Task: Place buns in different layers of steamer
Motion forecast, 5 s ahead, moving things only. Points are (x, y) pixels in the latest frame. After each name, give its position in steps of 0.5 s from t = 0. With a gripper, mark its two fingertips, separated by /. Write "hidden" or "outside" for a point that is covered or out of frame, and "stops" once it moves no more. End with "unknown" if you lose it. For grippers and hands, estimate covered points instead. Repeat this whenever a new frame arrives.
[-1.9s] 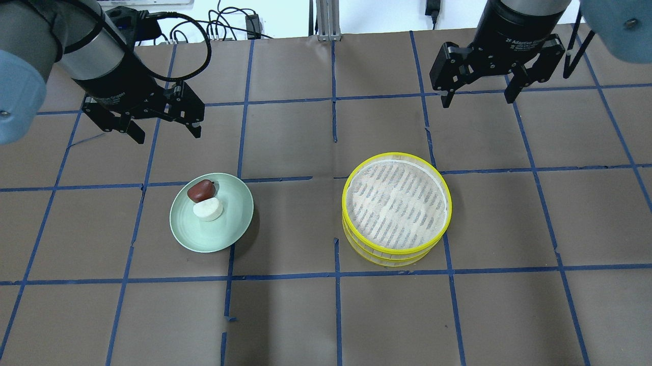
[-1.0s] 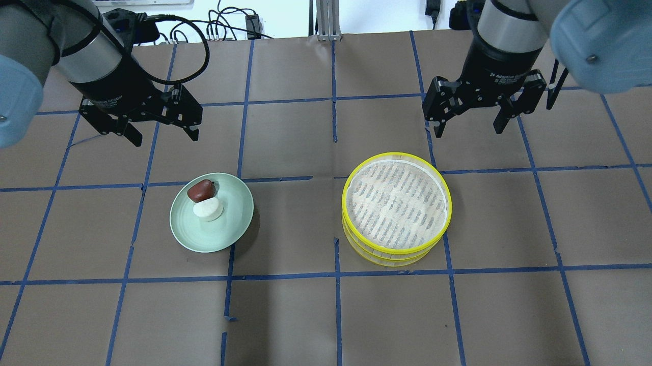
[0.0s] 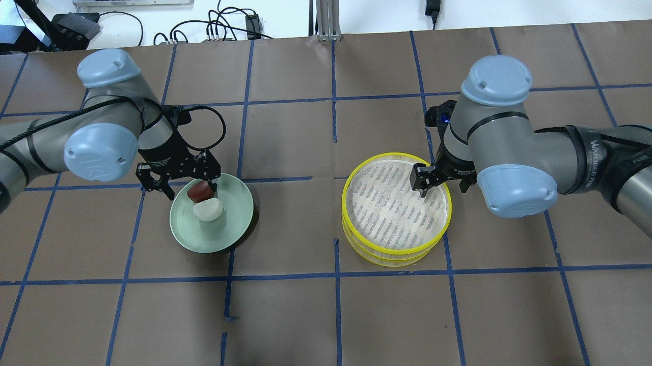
white bun: (208, 209) (208, 209) (208, 209) (208, 209) (208, 209) (209, 209) (221, 198) (276, 188) (317, 195) (359, 203) (365, 204)
yellow-rimmed steamer layer: (396, 205) (396, 204) (397, 199) (412, 190) (469, 182) (519, 179) (531, 180) (531, 182) (531, 182) (531, 183) (506, 181)
robot's left gripper: (175, 197)/(214, 189) (190, 198)/(225, 190) (192, 200)/(224, 191) (184, 201)/(220, 191) (191, 217)/(223, 207) (202, 212)/(216, 208) (213, 200)/(217, 199) (275, 189)/(279, 187) (340, 190)/(343, 188) (363, 199)/(375, 191) (319, 179)/(356, 163)
robot's right gripper: (423, 191)/(459, 187) (428, 192)/(453, 190) (444, 190)/(448, 190) (455, 183)/(459, 183) (518, 165)/(522, 165) (570, 160)/(573, 159) (576, 161)/(579, 160) (575, 162)/(579, 161) (575, 163)/(578, 162) (575, 163)/(578, 162) (561, 161)/(564, 159)

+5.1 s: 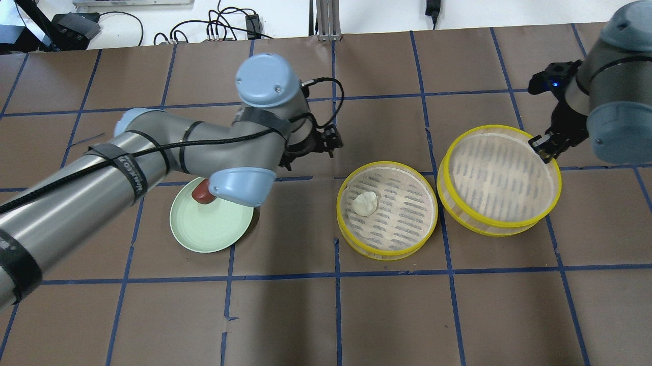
brown bun: (205, 191) (205, 191) (205, 191) (205, 191) (205, 191) (204, 186) (212, 178) (226, 172) (261, 173) (318, 181) (373, 189)
yellow-rimmed steamer layer: (499, 181) (455, 187) (411, 192) (389, 196) (390, 199) (395, 203) stops
robot's left gripper: (292, 167)/(330, 155) (210, 162)/(247, 154) (187, 181)/(223, 173) (184, 189)/(219, 182) (190, 193)/(218, 187) (202, 186)/(206, 185) (198, 177)/(201, 176) (215, 170)/(218, 169) (256, 159)/(259, 158) (317, 166)/(320, 164) (370, 186)/(373, 184)
robot's right gripper: (544, 159)/(548, 157) (468, 163)/(471, 162) (439, 174)/(442, 173) (434, 178)/(438, 177) (436, 181)/(439, 179) (440, 186)/(443, 184) (444, 188)/(449, 186) (434, 185)/(458, 177) (430, 149)/(477, 139) (429, 110)/(481, 103) (437, 99)/(490, 95)

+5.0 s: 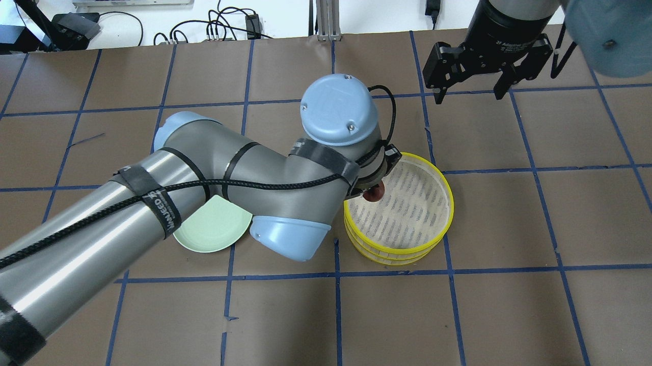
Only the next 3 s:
brown bun: (373, 189) (381, 201) (388, 195) stops
robot's left gripper: (369, 186)/(372, 184) (374, 188)/(401, 169) (323, 154)/(366, 145) (249, 133)/(291, 134) (173, 140)/(217, 141) (164, 143)/(211, 145) (150, 139)/(200, 141)
robot's right gripper: (436, 99)/(490, 95) (449, 105)/(505, 100) stops

